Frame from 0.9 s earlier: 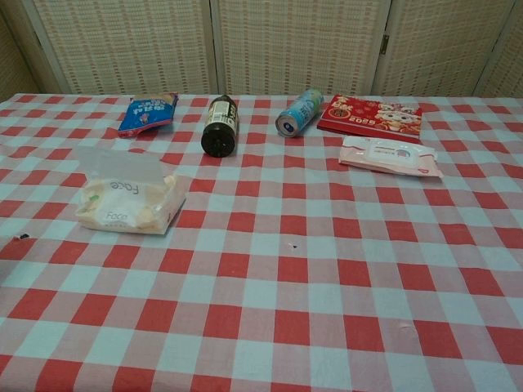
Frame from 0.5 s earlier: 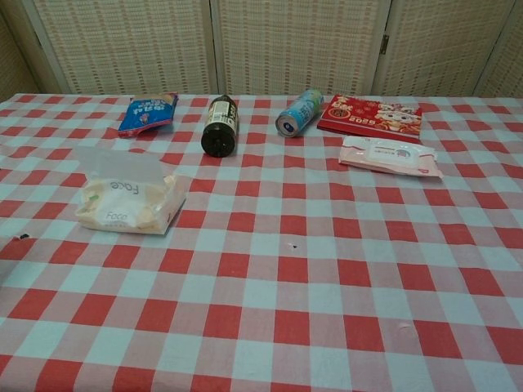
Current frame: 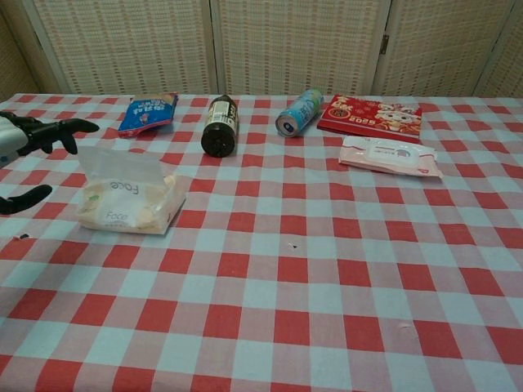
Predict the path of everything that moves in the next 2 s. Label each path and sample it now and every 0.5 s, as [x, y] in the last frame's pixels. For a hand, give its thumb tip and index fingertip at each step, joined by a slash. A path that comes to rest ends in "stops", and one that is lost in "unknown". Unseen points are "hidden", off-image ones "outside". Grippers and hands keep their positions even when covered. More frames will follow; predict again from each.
white tissue sheet: [122, 167] [124, 168] [127, 162] [102, 132] hidden
left robot hand: [50, 189]/[97, 128] [98, 178]/[125, 140] [126, 157]/[139, 132] [75, 97]/[87, 69] outside

